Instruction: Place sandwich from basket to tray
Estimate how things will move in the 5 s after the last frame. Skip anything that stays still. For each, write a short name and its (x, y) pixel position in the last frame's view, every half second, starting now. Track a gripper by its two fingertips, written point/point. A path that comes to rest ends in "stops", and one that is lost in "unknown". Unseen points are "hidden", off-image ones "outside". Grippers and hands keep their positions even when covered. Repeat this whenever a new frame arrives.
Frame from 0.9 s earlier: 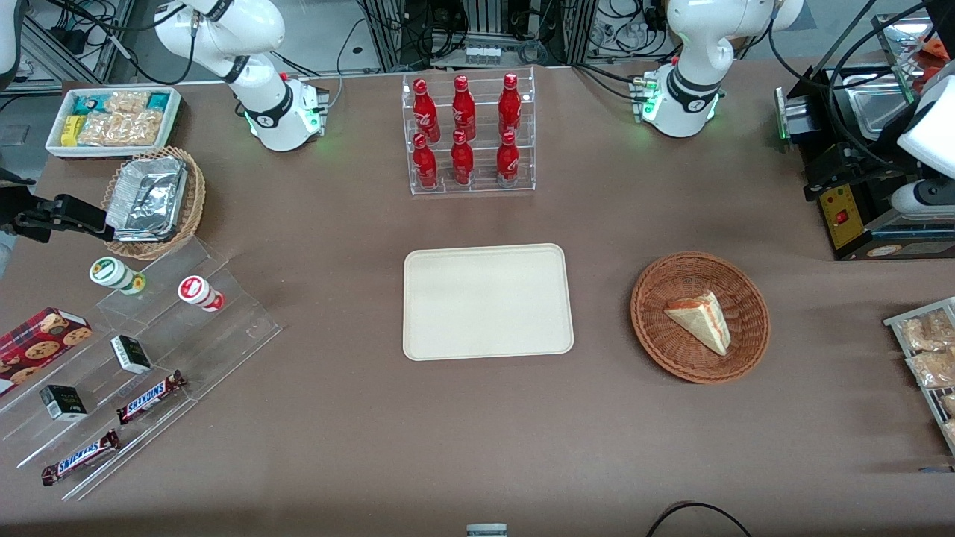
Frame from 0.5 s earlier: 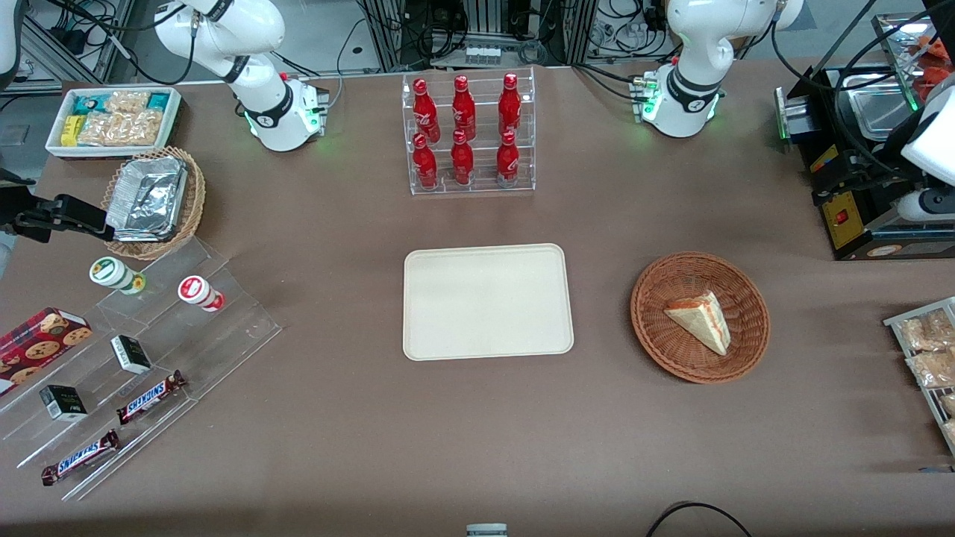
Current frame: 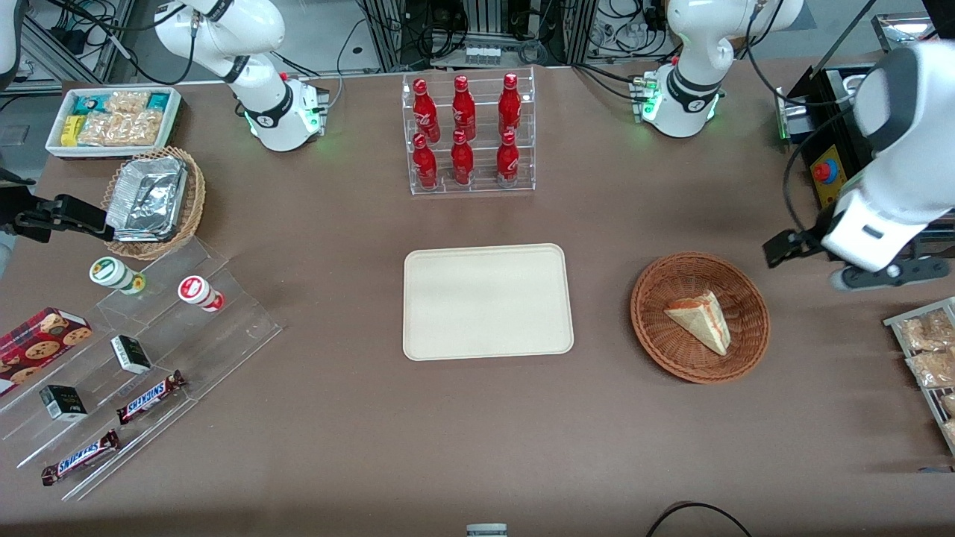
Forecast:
triangular sandwich: (701, 321) (701, 321) (701, 321) (701, 321) (701, 321) (704, 322) (680, 305) (628, 299) (568, 306) (508, 314) (480, 315)
gripper: (773, 261)/(827, 253) (733, 303)/(772, 285) (700, 318)/(727, 294) (694, 319)/(719, 294) (689, 323)/(712, 299) (694, 321)/(704, 311) (701, 291)/(708, 285) (571, 275)/(580, 272) (488, 287)/(496, 286) (479, 295)/(487, 295) (469, 294)/(492, 294)

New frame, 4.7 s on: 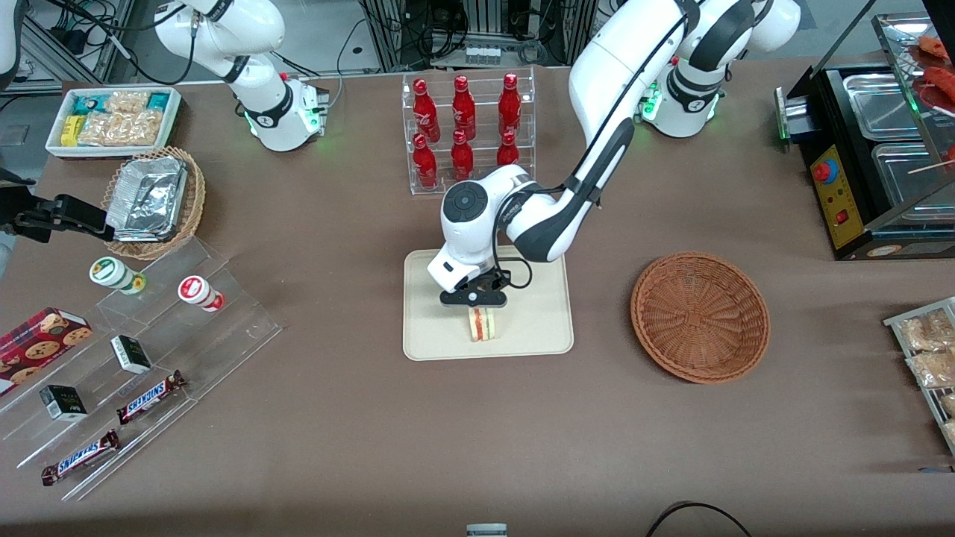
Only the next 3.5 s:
gripper: (478, 294)/(486, 294) (459, 294)/(495, 294) (485, 271)/(533, 262) (610, 248)/(668, 233) (759, 209)/(825, 205) (856, 196)/(925, 196) (840, 198)/(909, 202) (810, 198)/(879, 202)

